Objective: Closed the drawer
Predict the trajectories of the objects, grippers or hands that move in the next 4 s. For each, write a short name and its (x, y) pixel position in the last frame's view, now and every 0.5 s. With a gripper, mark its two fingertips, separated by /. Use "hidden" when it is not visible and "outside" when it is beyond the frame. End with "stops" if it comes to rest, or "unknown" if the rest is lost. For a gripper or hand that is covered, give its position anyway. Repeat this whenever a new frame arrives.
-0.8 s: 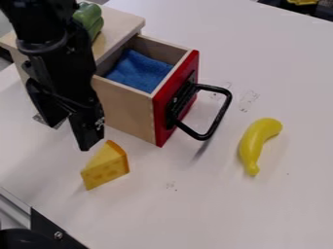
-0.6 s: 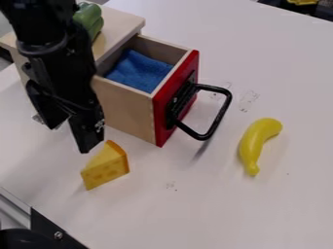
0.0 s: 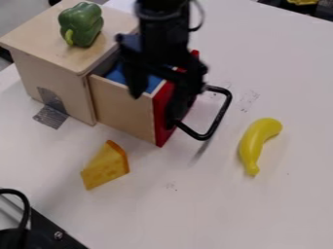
wooden drawer with red front and black handle: (147, 90) (147, 90) (147, 90) (147, 90) (147, 90) (122, 82) (97, 74) (87, 71) (87, 71)
black robot gripper: (136, 98)/(175, 119) (186, 79)/(230, 95) (208, 99)/(249, 111) (208, 121)/(241, 132) (212, 129)/(224, 133) (183, 118)/(194, 122) (154, 107)/(164, 111) (139, 106)/(150, 110) (126, 102)/(151, 109)

